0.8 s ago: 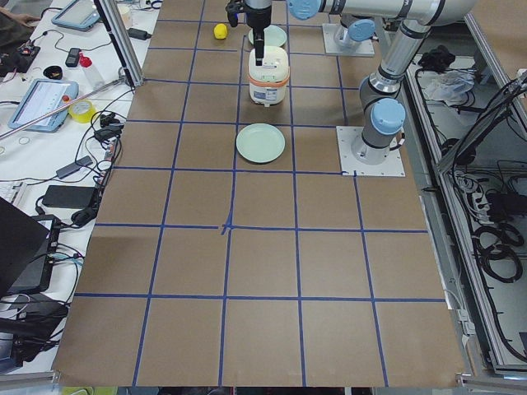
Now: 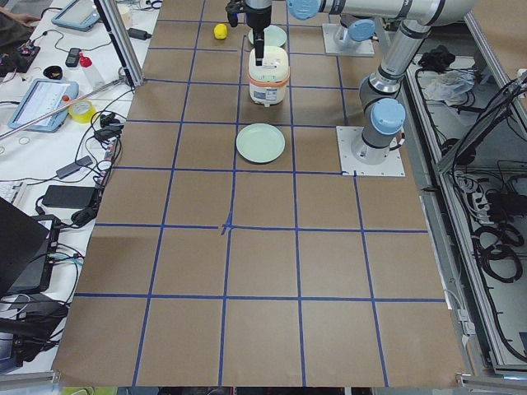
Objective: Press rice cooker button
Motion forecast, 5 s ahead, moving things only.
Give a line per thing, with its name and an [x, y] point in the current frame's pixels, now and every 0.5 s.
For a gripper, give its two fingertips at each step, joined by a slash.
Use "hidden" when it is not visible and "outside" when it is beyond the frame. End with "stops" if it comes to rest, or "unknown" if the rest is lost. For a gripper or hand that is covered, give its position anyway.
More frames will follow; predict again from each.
right gripper: [266, 18]/[266, 18] [266, 18]/[266, 18] [266, 20]/[266, 20] [266, 22]/[266, 22] [266, 24]/[266, 24] [265, 30]/[265, 30] [265, 37]/[265, 37] [265, 44]/[265, 44] [266, 49]/[266, 49] [266, 43]/[266, 43] [265, 37]/[265, 37]

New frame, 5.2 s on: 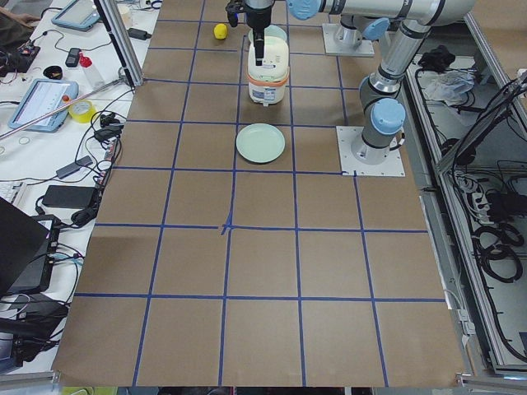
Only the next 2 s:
right gripper: [265, 35]/[265, 35] [266, 25]/[266, 25] [266, 22]/[266, 22] [266, 20]/[266, 20] [266, 18]/[266, 18]

